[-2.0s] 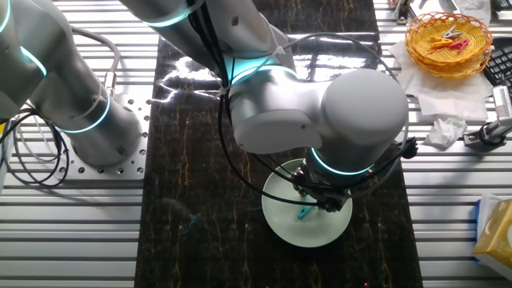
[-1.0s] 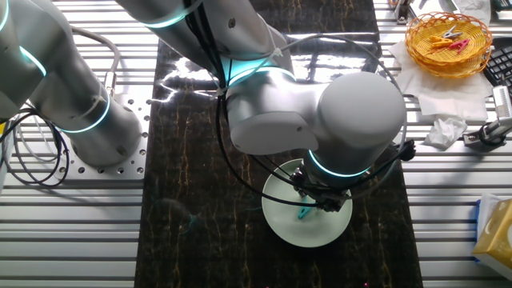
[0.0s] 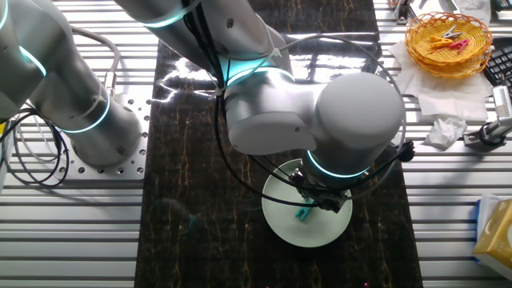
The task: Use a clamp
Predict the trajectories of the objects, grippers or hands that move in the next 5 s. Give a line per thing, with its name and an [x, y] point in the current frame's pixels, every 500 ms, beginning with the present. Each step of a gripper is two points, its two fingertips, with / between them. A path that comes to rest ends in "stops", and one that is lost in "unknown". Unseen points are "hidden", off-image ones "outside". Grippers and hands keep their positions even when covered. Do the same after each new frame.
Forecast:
teal clothespin: [306, 210] [306, 210] [304, 206] [306, 202] [310, 190] [318, 178] [328, 176] [336, 172] [339, 168] [342, 165] [344, 163]
gripper: [308, 200]/[314, 204] [309, 200]/[313, 203] [308, 199]/[313, 202] [312, 193]/[316, 196] [314, 178]/[318, 182] [324, 164]/[328, 168] [334, 162]/[338, 165] [341, 158]/[345, 162] [348, 149]/[352, 153] [350, 148]/[354, 152] [354, 149]/[358, 153]

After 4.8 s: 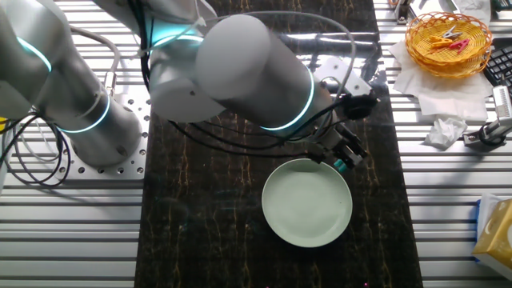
teal clothespin: [343, 163] [346, 163] [345, 161] [345, 161] [346, 162] [349, 162] [355, 164] [368, 175] hidden hidden hidden
gripper: [352, 149]/[355, 153] [358, 150]/[361, 153] [356, 151]/[359, 155] [356, 148]/[359, 152] [356, 149]/[360, 153] [360, 150]/[363, 154] [362, 149]/[366, 152] [365, 160]/[370, 162] [372, 170]/[377, 172] [348, 132]/[353, 134] [355, 143]/[360, 145]

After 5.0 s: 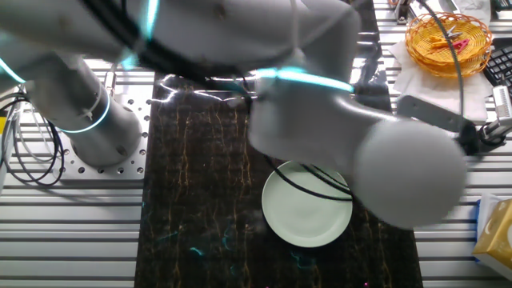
gripper: [355, 143]/[360, 145] [356, 144]/[361, 146] [356, 144]/[361, 146] [355, 144]/[360, 146] [352, 146]/[357, 147] [350, 146]/[355, 147] [346, 149]/[351, 150] [345, 148]/[350, 149] [344, 148]/[349, 149] [335, 150]/[341, 150] [333, 150]/[339, 149]

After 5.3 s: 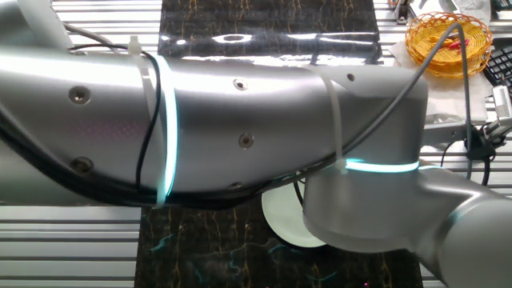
gripper: [331, 150]/[337, 149] [327, 155]/[332, 154] [322, 159]/[327, 158] [324, 154]/[329, 153] [323, 152]/[328, 151] [323, 151]/[328, 149] [322, 152]/[327, 149] [320, 152]/[324, 149] [319, 153]/[323, 150] [314, 154]/[317, 152] [314, 154]/[318, 151]

